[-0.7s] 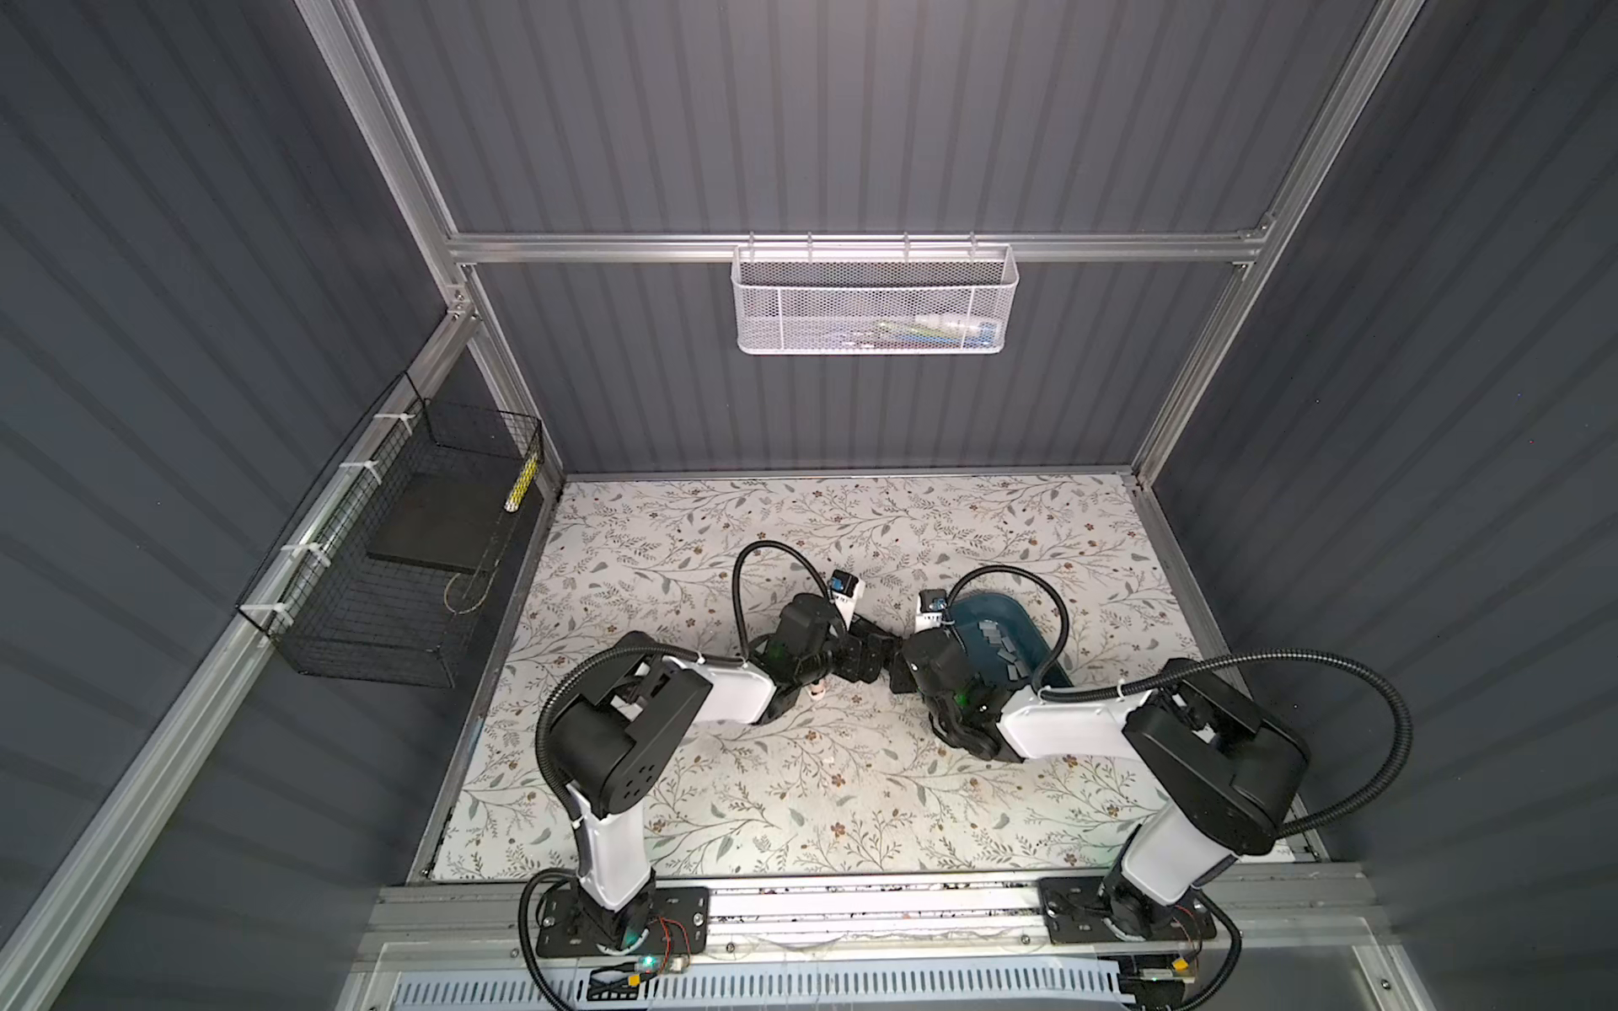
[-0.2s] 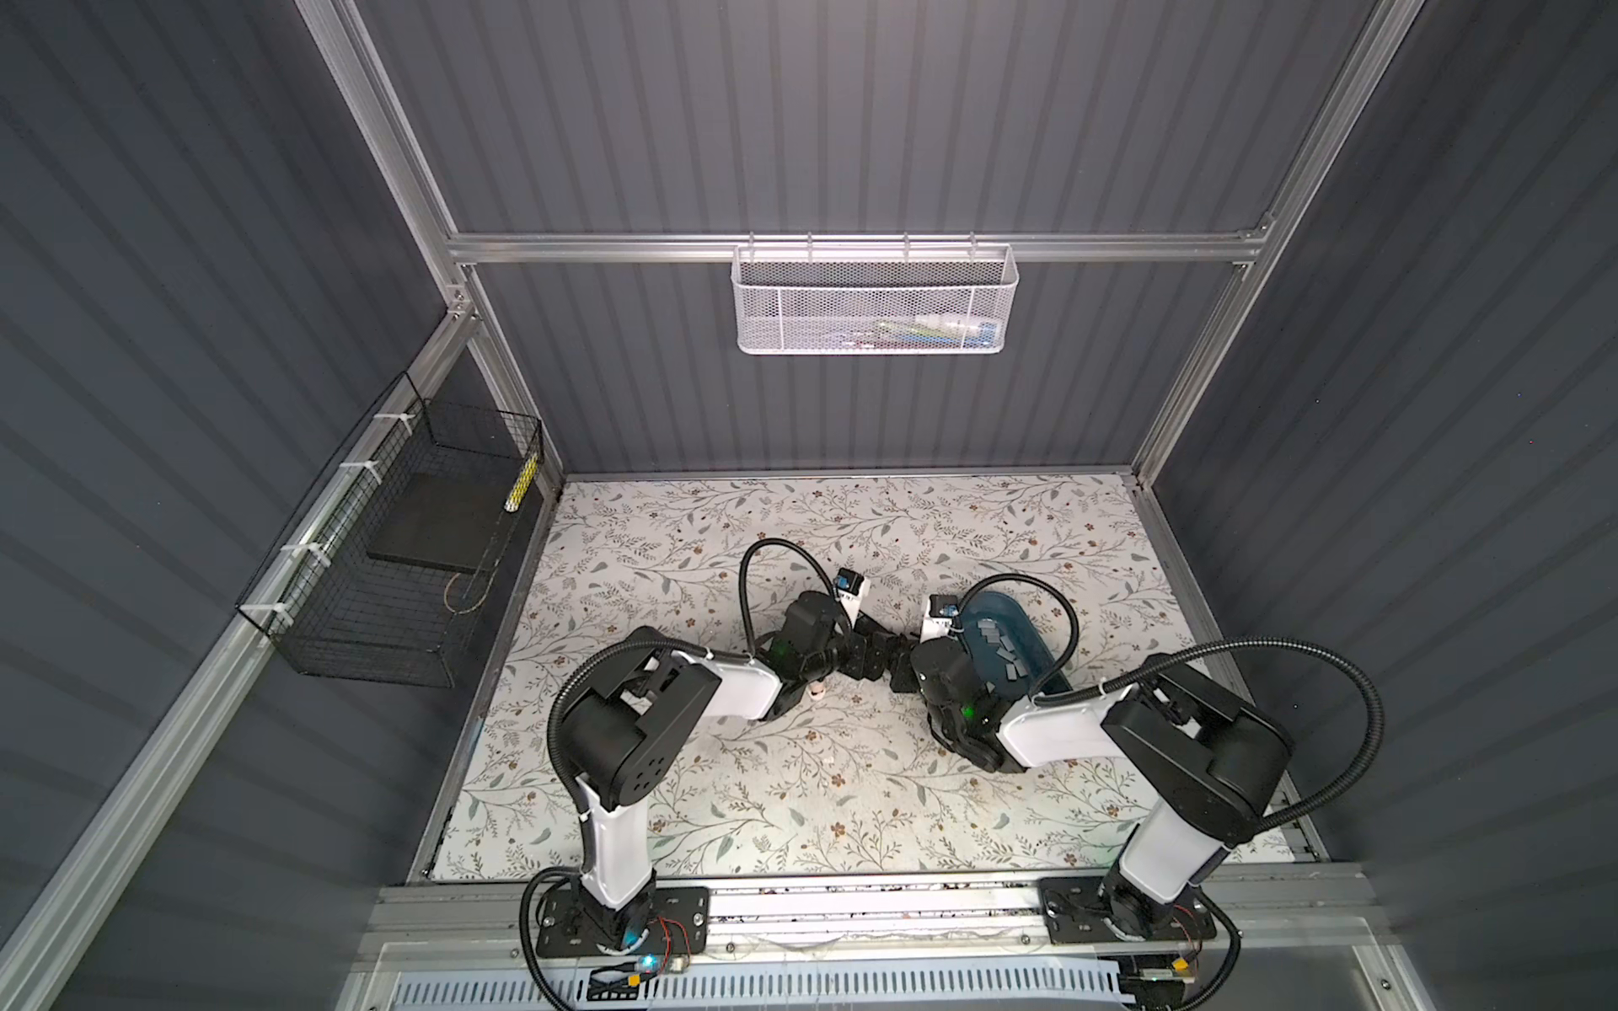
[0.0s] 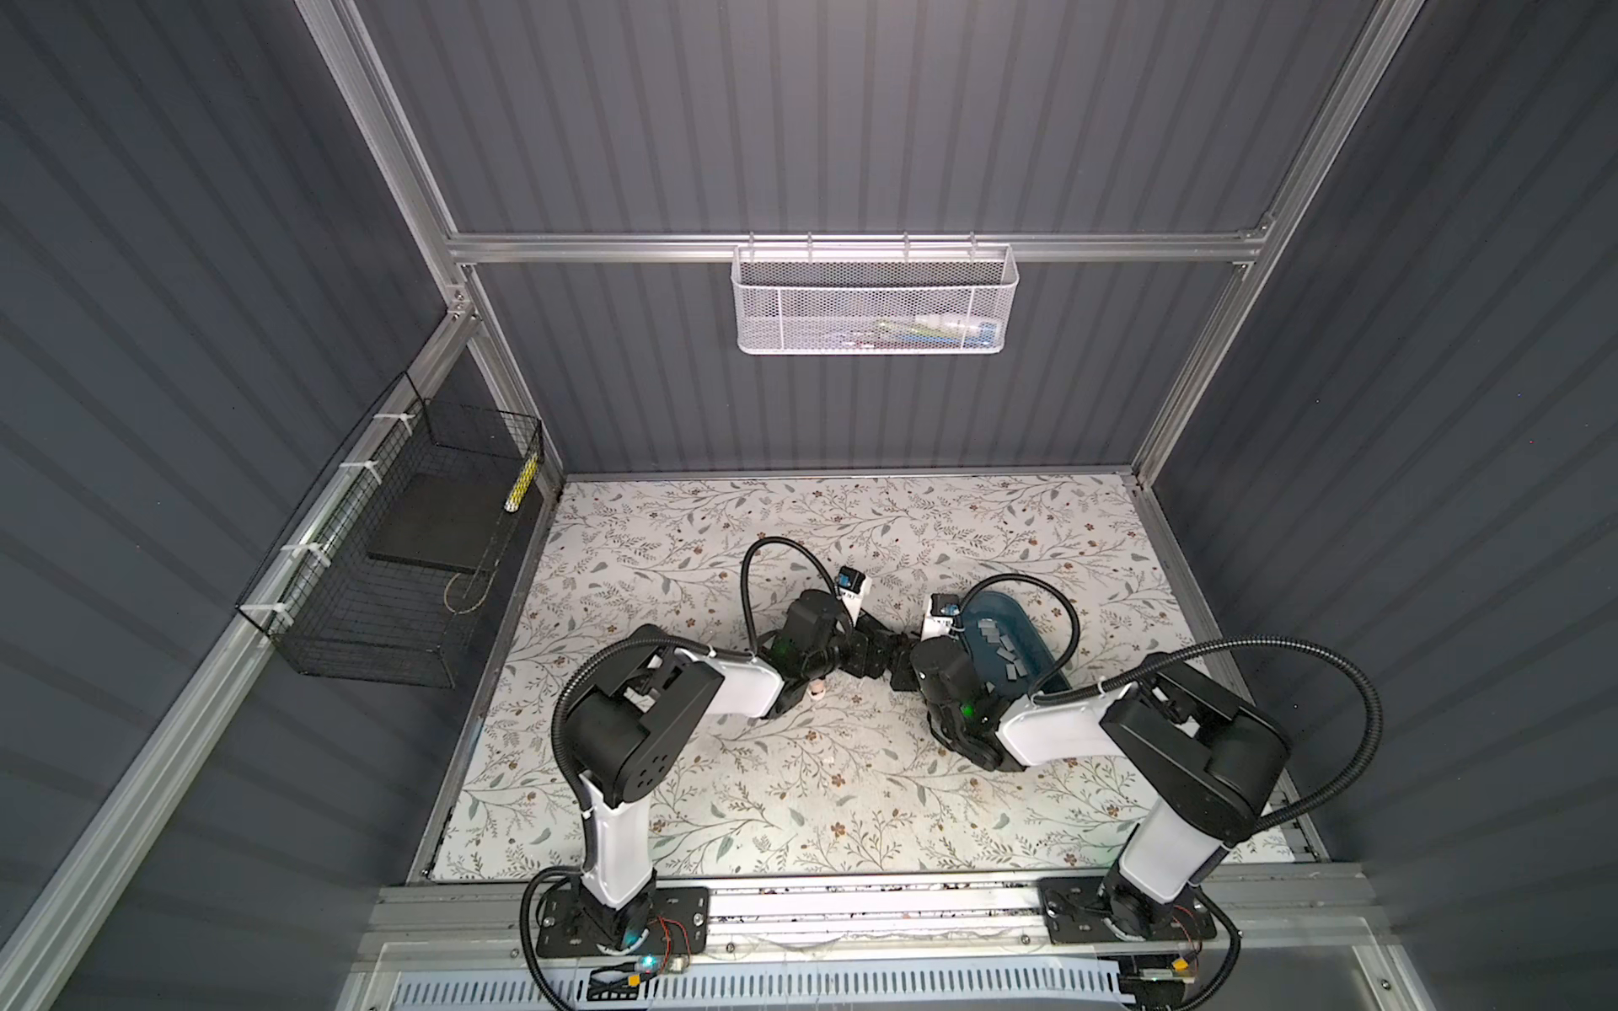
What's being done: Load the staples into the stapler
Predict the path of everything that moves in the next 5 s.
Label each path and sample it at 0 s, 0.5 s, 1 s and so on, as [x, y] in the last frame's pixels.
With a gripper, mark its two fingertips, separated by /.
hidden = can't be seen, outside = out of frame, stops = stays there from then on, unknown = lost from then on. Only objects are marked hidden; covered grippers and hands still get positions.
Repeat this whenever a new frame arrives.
robot's right gripper: [900, 638]/[909, 638] [904, 636]/[911, 637] [906, 637]/[916, 638] [910, 655]/[930, 655] [937, 666]/[956, 667] [922, 644]/[936, 644] [902, 647]/[909, 647] [897, 650]/[902, 651] [895, 648]/[901, 649] [887, 647]/[895, 649] [880, 631]/[898, 632]

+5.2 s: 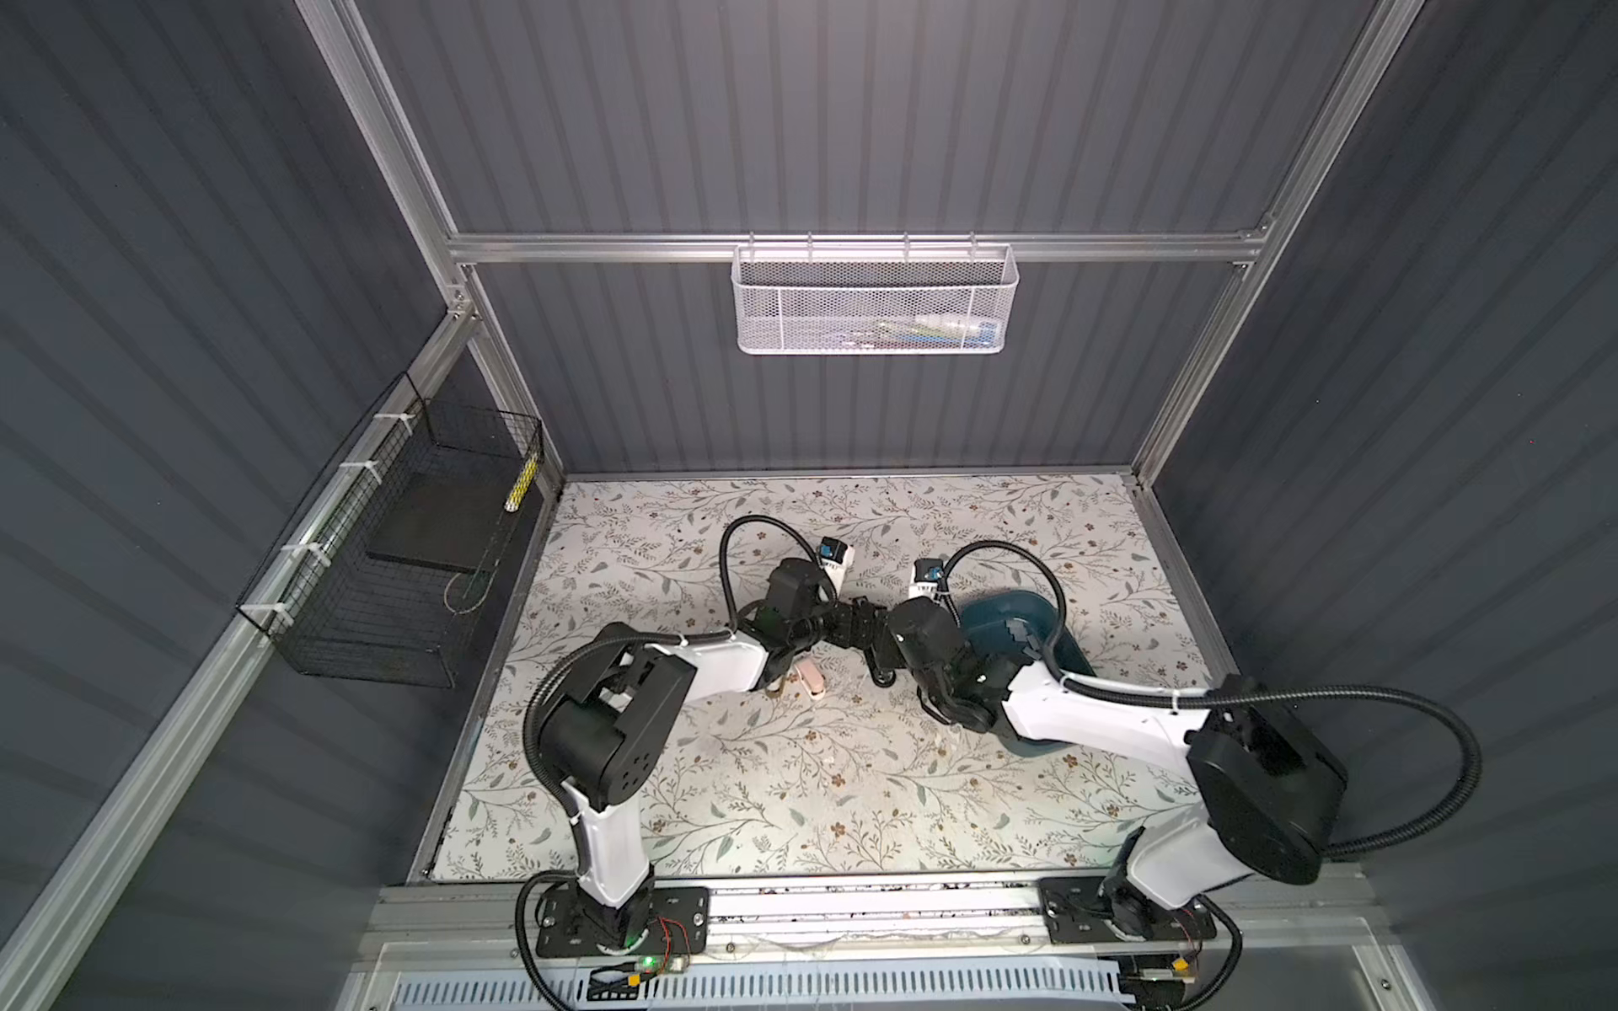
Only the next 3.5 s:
robot's left gripper: [839, 595]/[884, 609] [775, 529]/[838, 535] [657, 568]/[726, 574] [609, 621]/[670, 615] [626, 617]/[686, 612] stops
robot's right gripper: [879, 614]/[907, 615] [1002, 506]/[1072, 529] [1120, 579]/[1186, 610] [1083, 597]/[1145, 617] [1064, 598]/[1125, 610] stops

